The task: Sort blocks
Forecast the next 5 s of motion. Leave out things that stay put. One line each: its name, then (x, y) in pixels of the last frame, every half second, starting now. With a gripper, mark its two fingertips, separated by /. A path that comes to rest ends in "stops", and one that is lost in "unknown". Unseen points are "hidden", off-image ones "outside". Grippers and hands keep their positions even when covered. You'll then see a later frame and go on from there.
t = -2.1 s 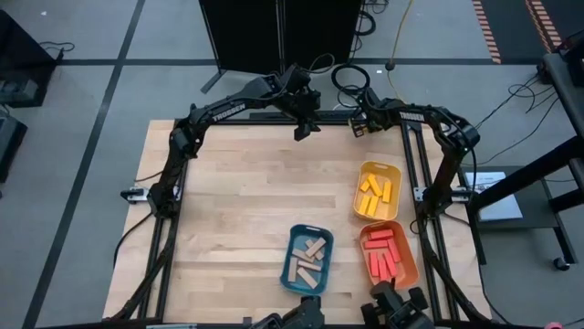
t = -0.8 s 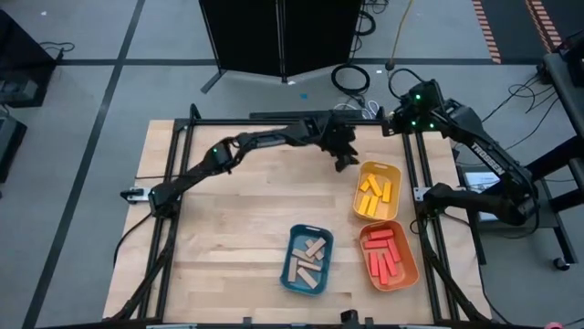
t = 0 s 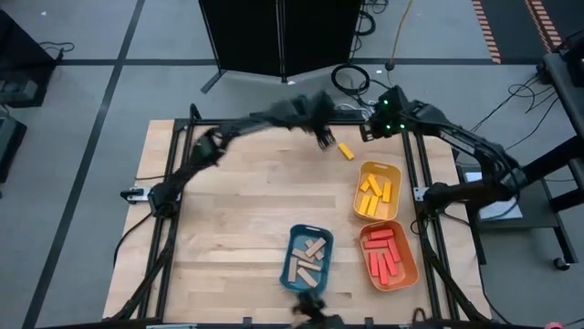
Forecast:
yellow block: (346, 151) (344, 152) (329, 156) (310, 160) (302, 161) (294, 162) (292, 163) (293, 164) (320, 167) (362, 181) (368, 187)
robot's left gripper: (325, 124)/(330, 133) (259, 120)/(266, 128) (240, 160)/(247, 167) (259, 174)/(264, 182) (261, 175)/(267, 183) (261, 178)/(267, 186) (283, 161)/(288, 169) (286, 168)/(290, 175) (310, 164)/(312, 168) (352, 183)/(354, 186) (361, 191)/(363, 193)
robot's right gripper: (371, 131)/(371, 131) (360, 144)/(360, 144) (333, 153)/(333, 153) (334, 143)/(334, 143) (317, 165)/(317, 165) (317, 154)/(317, 154) (350, 136)/(350, 136) (386, 131)/(386, 131) (396, 133)/(396, 133) (391, 134)/(391, 134) (388, 139)/(388, 139)

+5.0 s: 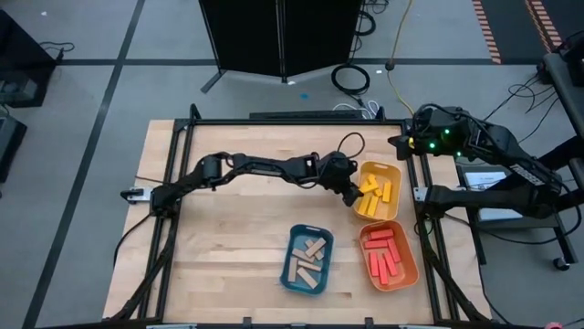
orange bin: (389, 256) (389, 256) (389, 256) (389, 256) (389, 256) (389, 256) (389, 256) (390, 259) (393, 268) (396, 276) (397, 280)
robot's left gripper: (361, 191)/(363, 193) (361, 185)/(367, 192) (339, 181)/(346, 191) (345, 198)/(345, 198) (363, 212)/(363, 212) (363, 192)/(363, 192) (319, 200)/(319, 200) (305, 268)/(305, 268) (309, 295)/(309, 295) (311, 310)/(311, 310) (321, 289)/(321, 289)
robot's right gripper: (388, 139)/(388, 139) (391, 141)/(391, 141) (401, 147)/(401, 147) (398, 142)/(398, 142) (397, 140)/(397, 140) (395, 165)/(395, 165) (388, 219)/(388, 219) (389, 260)/(389, 260) (400, 293)/(400, 293) (399, 308)/(399, 308) (388, 299)/(388, 299)

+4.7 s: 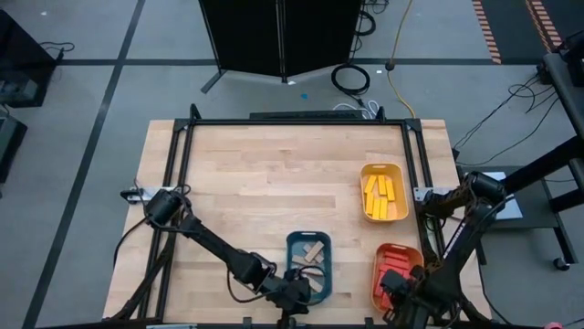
robot's left gripper: (309, 313)/(309, 313) (319, 278)/(319, 278) (309, 297)/(309, 297) (310, 299)/(310, 299) (300, 220)/(300, 220) (284, 169)/(284, 169) (266, 156)/(266, 156) (253, 161)/(253, 161) (241, 162)/(241, 162) (230, 161)/(230, 161) (232, 170)/(232, 170)
robot's right gripper: (400, 303)/(400, 303) (385, 296)/(385, 296) (381, 290)/(381, 290) (364, 288)/(364, 288) (379, 237)/(379, 237) (372, 195)/(372, 195) (360, 202)/(360, 202) (360, 206)/(360, 206) (365, 199)/(365, 199) (364, 197)/(364, 197) (363, 191)/(363, 191)

